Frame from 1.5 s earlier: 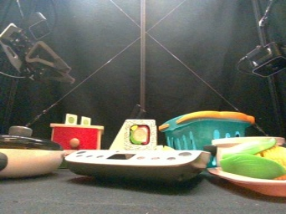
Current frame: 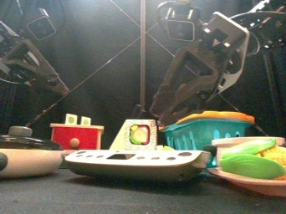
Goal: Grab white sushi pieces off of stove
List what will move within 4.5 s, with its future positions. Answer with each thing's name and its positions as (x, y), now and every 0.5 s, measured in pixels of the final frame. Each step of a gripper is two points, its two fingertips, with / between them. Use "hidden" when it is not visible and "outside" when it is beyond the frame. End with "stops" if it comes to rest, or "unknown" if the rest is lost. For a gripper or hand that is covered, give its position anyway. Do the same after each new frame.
robot's right gripper: (162, 101)/(167, 115) (154, 104)/(160, 120) (153, 94)/(158, 112) (148, 97)/(152, 112) (143, 99)/(146, 114) (141, 115)/(145, 126) (142, 122)/(145, 132) (143, 124)/(146, 134) (143, 129)/(147, 138) (142, 131)/(147, 139)

